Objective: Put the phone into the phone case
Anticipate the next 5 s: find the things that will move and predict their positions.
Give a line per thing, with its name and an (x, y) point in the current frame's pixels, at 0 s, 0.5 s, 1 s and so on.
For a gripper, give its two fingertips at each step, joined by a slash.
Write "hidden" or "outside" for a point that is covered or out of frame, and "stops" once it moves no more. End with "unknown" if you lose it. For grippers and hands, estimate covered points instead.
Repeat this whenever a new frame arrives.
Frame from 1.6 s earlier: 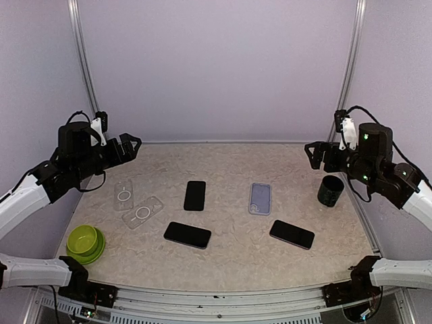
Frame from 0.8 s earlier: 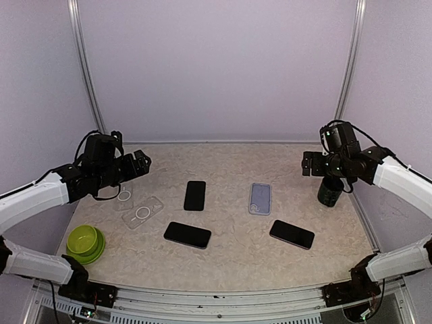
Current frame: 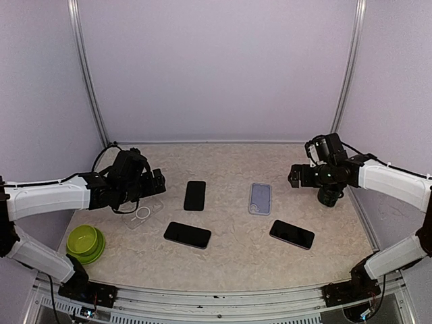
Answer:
black phone: (195, 196) (195, 196) (195, 196) (196, 196) (199, 195) (203, 195) (207, 194) stops
robot's left gripper: (139, 186)/(164, 180) (144, 195)/(169, 190) (156, 201)/(181, 197) (167, 202)/(192, 199) (174, 204)/(198, 202) (185, 205)/(208, 203) (204, 206)/(226, 204) (184, 185)/(209, 181) (154, 180)/(180, 174) (146, 184)/(171, 177) (145, 188)/(170, 181)
robot's right gripper: (289, 178)/(313, 179) (279, 185)/(304, 183) (272, 190)/(296, 187) (265, 195)/(289, 190) (258, 196)/(282, 190) (252, 192)/(276, 186) (254, 189)/(279, 183) (249, 188)/(274, 181) (223, 191)/(246, 181) (209, 200)/(229, 188) (206, 203)/(226, 192)

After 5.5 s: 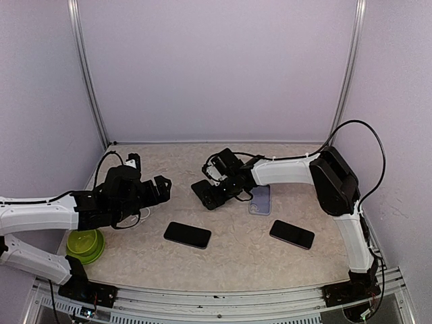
black phone: (208, 194) (208, 195) (207, 195) (206, 195) (207, 195) (210, 196) (206, 196) (203, 199) (201, 207) (200, 210) (200, 211)
robot's left gripper: (145, 190)/(170, 183) (146, 191)/(171, 184) (146, 193)/(171, 186) (146, 194)/(171, 186) (146, 194)/(171, 187) (149, 194)/(172, 187) (157, 192)/(181, 188) (169, 194)/(188, 191) (182, 200)/(196, 198) (189, 206)/(199, 203) (193, 211)/(201, 208)
robot's right gripper: (204, 205)/(223, 193) (202, 207)/(222, 195) (204, 206)/(222, 195) (205, 205)/(219, 196) (207, 206)/(220, 196) (213, 207)/(225, 194) (211, 213)/(222, 198) (211, 216)/(221, 197) (208, 226)/(215, 205) stops

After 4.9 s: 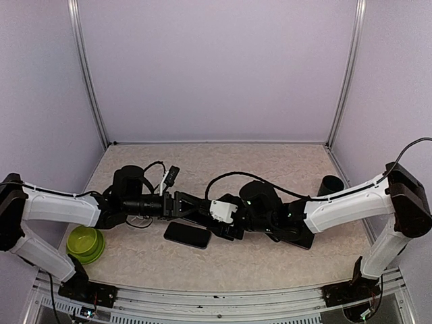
black phone: (200, 211) (200, 211) (200, 211) (201, 212) (204, 215) (201, 212) (199, 207) (196, 202) (195, 202) (193, 203) (192, 204)
robot's left gripper: (193, 210)/(201, 207) (195, 213)/(201, 210) (196, 213)/(198, 212) (197, 213)/(198, 213) (197, 215)/(198, 215) (196, 216)/(197, 216) (193, 207)/(194, 206) (191, 201)/(192, 201) (190, 202)/(191, 202) (188, 204)/(189, 203) (187, 205)/(188, 204)
robot's right gripper: (208, 228)/(214, 205) (210, 230)/(215, 207) (211, 229)/(216, 206) (212, 230)/(217, 207) (220, 218)/(232, 187) (237, 190)/(261, 170) (254, 190)/(280, 185) (264, 197)/(281, 197) (265, 203)/(279, 203) (265, 202)/(272, 201) (265, 202)/(269, 201)

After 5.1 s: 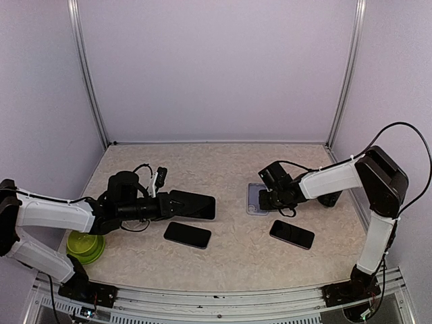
black phone: (192, 205) (191, 204) (188, 203) (186, 203) (188, 203) (189, 205) (186, 202) (192, 199) (200, 195) (213, 194) (223, 197)
lavender phone case: (258, 199) (250, 200) (237, 201) (231, 208) stops
robot's left gripper: (187, 205)/(188, 205) (186, 205)/(187, 205) (182, 203)/(183, 202) (182, 203)/(182, 202) (183, 204)/(184, 203) (184, 206)/(185, 205) (181, 203)/(182, 203) (186, 201)/(187, 201) (195, 194)/(196, 193) (208, 194)/(210, 193) (218, 195)/(219, 194)
robot's right gripper: (266, 202)/(269, 201) (263, 200)/(263, 200) (245, 195)/(245, 195) (237, 201)/(237, 201) (235, 207)/(239, 200) (231, 213)/(243, 198) (233, 224)/(252, 204) (240, 221)/(260, 203) (250, 206)/(272, 196) (243, 196)/(263, 197) (241, 200)/(260, 204)

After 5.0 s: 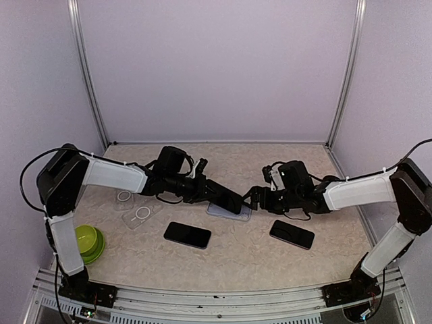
black phone: (223, 197) (224, 200) (226, 201) (227, 202) (228, 203) (229, 203) (229, 205) (229, 206) (229, 204) (229, 202) (231, 200)
robot's left gripper: (218, 196)/(219, 195) (220, 198)/(221, 197) (222, 200)/(223, 199) (223, 202)/(224, 201) (224, 203)/(225, 202) (225, 204)/(226, 203) (226, 206)/(227, 205) (225, 207)/(226, 206) (222, 208)/(223, 207) (223, 205)/(224, 204) (227, 201)/(227, 200)
robot's right gripper: (241, 200)/(260, 205) (239, 203)/(256, 209) (238, 207)/(255, 213) (236, 208)/(253, 214) (234, 208)/(251, 214) (233, 208)/(250, 214) (232, 207)/(250, 214) (232, 207)/(250, 214) (233, 207)/(251, 214) (235, 205)/(251, 213) (232, 202)/(245, 211)

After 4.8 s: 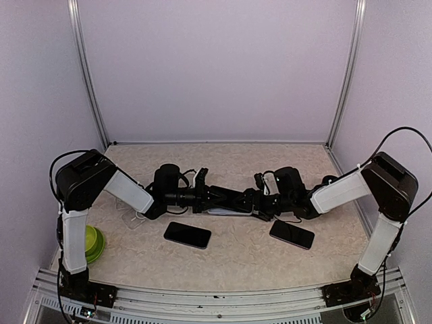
black phone: (230, 200) (233, 201) (234, 201) (234, 200) (233, 199) (233, 199) (233, 200) (233, 202) (235, 203) (237, 204) (240, 206)
lavender phone case: (229, 208) (233, 210) (234, 209) (235, 207) (234, 204) (233, 202) (233, 202) (233, 203) (235, 203) (238, 204) (240, 206)
robot's left gripper: (225, 200)/(226, 199) (229, 202)/(229, 201) (229, 202)/(229, 201) (229, 200)/(229, 199) (229, 200)/(229, 197) (228, 198)/(229, 194) (223, 195)/(226, 190) (210, 190)/(214, 184) (207, 196)/(211, 191) (213, 201)/(215, 197) (217, 202)/(217, 199)
robot's right gripper: (233, 203)/(247, 212) (231, 200)/(241, 209) (234, 202)/(241, 209) (237, 202)/(240, 206) (237, 201)/(239, 205) (238, 203)/(239, 205) (239, 201)/(240, 203) (240, 205)/(240, 206) (242, 205)/(242, 206) (245, 206)/(245, 206) (249, 210)/(248, 209)

